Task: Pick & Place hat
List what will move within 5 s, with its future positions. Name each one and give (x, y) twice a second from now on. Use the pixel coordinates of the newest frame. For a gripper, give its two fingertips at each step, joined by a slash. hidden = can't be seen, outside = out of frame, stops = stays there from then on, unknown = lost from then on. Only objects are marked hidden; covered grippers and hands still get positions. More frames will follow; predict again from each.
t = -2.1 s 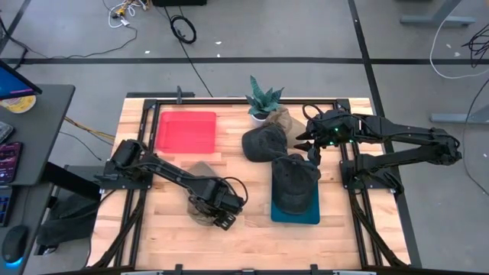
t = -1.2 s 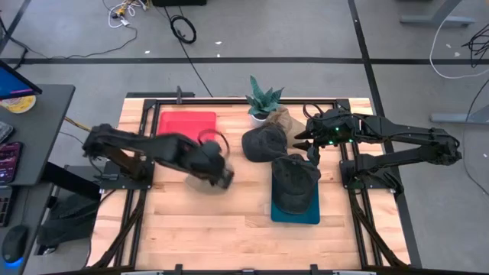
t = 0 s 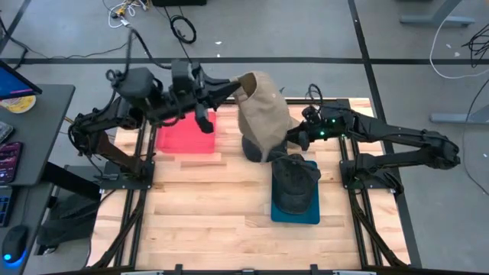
tan baseball cap: (264, 113) (231, 93) (252, 89) (273, 85) (275, 89) (272, 95) (270, 99) (271, 94) (277, 87) (285, 75) (275, 77)
robot's left gripper: (239, 81)/(239, 81) (232, 66)/(232, 66) (234, 54)/(234, 54) (263, 60)/(263, 60) (267, 62)/(267, 62) (264, 63)/(264, 63) (262, 63)/(262, 63) (257, 61)/(257, 61) (258, 66)/(258, 66) (258, 68)/(258, 68) (265, 77)/(264, 79)
robot's right gripper: (282, 138)/(284, 134) (287, 129)/(281, 135) (292, 121)/(280, 130) (295, 119)/(282, 129) (296, 118)/(282, 129) (280, 125)/(269, 135) (262, 125)/(249, 135) (257, 125)/(244, 135) (261, 117)/(245, 127) (282, 104)/(263, 110) (276, 105)/(275, 105)

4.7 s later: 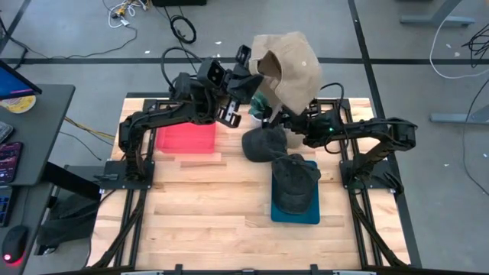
tan baseball cap: (287, 72) (267, 80) (285, 79) (304, 78) (288, 89) (298, 86) (304, 76) (309, 70) (297, 70) (275, 77) (258, 85)
robot's left gripper: (260, 73)/(260, 74) (271, 79)/(271, 80) (273, 77)/(272, 78) (290, 88)/(288, 93) (295, 93)/(282, 116) (297, 99)/(285, 117) (287, 91)/(282, 100) (274, 81)/(271, 92) (235, 73)/(243, 85) (214, 82)/(228, 91) (196, 89)/(210, 91)
robot's right gripper: (280, 104)/(266, 108) (283, 101)/(283, 101) (320, 101)/(320, 101) (338, 99)/(338, 99) (322, 99)/(321, 99) (333, 91)/(333, 91) (342, 84)/(342, 84) (345, 81)/(345, 81) (337, 78)/(337, 78) (308, 80)/(308, 80) (283, 91)/(283, 91)

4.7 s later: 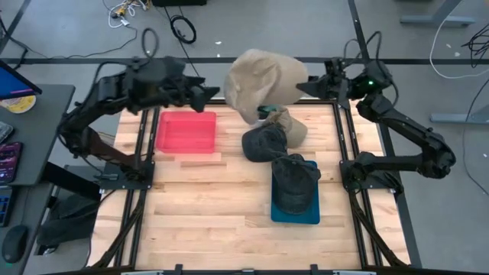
tan baseball cap: (264, 82) (254, 87) (244, 92) (234, 96) (234, 95) (236, 97) (237, 98) stops
robot's left gripper: (206, 80)/(220, 88) (195, 90)/(210, 90) (188, 101)/(203, 100) (196, 103)/(209, 103) (205, 101)/(217, 101) (212, 101)/(224, 102) (213, 99)/(222, 100) (219, 102)/(228, 104) (232, 105)/(233, 105) (226, 91)/(226, 92) (233, 101)/(233, 102)
robot's right gripper: (297, 86)/(296, 86) (275, 97)/(275, 97) (263, 106)/(263, 106) (261, 104)/(261, 104) (262, 105)/(262, 105) (263, 106)/(263, 106) stops

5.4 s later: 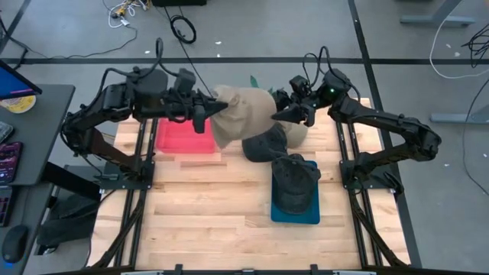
tan baseball cap: (242, 115) (215, 128) (207, 130) (208, 138) (186, 126) (192, 129) stops
robot's left gripper: (226, 105)/(227, 105) (215, 107)/(216, 108) (206, 109)/(206, 109) (209, 118)/(210, 118) (191, 110)/(192, 110) (189, 110)/(190, 110) (190, 110)/(191, 111) (189, 118)/(189, 118) (179, 121)/(180, 121) (183, 113)/(184, 113) (190, 118)/(191, 118)
robot's right gripper: (272, 118)/(264, 111) (284, 118)/(274, 110) (295, 120)/(286, 111) (295, 120)/(286, 111) (294, 120)/(286, 112) (292, 121)/(284, 113) (289, 121)/(282, 113) (288, 120)/(282, 112) stops

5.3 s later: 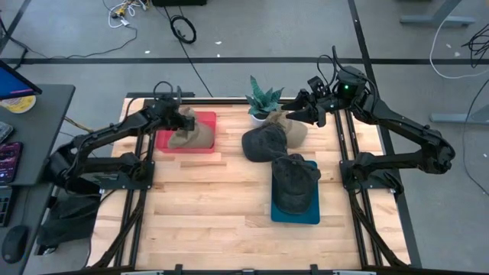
robot's left gripper: (188, 122)/(189, 122) (175, 126)/(176, 126) (171, 124)/(172, 123) (176, 125)/(182, 123) (173, 119)/(183, 116) (178, 96)/(180, 97) (201, 100)/(202, 107) (218, 97)/(220, 106) (228, 104)/(229, 112) stops
robot's right gripper: (286, 116)/(282, 109) (286, 116)/(282, 108) (286, 116)/(282, 108) (286, 116)/(282, 108) (286, 116)/(282, 109) (286, 118)/(282, 111) (296, 117)/(290, 110) (304, 112)/(306, 104) (302, 120)/(310, 113) (302, 127)/(314, 129) (302, 131)/(312, 137)

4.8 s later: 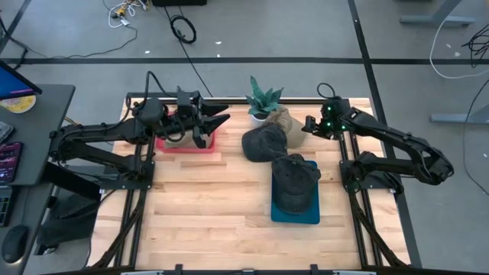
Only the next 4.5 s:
tan baseball cap: (286, 128) (286, 128) (286, 128) (286, 128) (286, 128) (286, 127) (290, 124) (301, 116) (313, 100) (318, 90)
black baseball cap: (265, 144) (265, 144) (265, 144) (265, 144) (265, 144) (264, 144) (267, 144) (279, 141) (291, 130) (294, 130)
robot's right gripper: (302, 130)/(313, 134) (302, 134)/(311, 141) (302, 135)/(309, 144) (302, 130)/(308, 139) (299, 128)/(302, 134) (300, 126)/(300, 127) (305, 123)/(305, 123) (316, 116)/(316, 116) (328, 101)/(328, 101) (334, 98)/(334, 98)

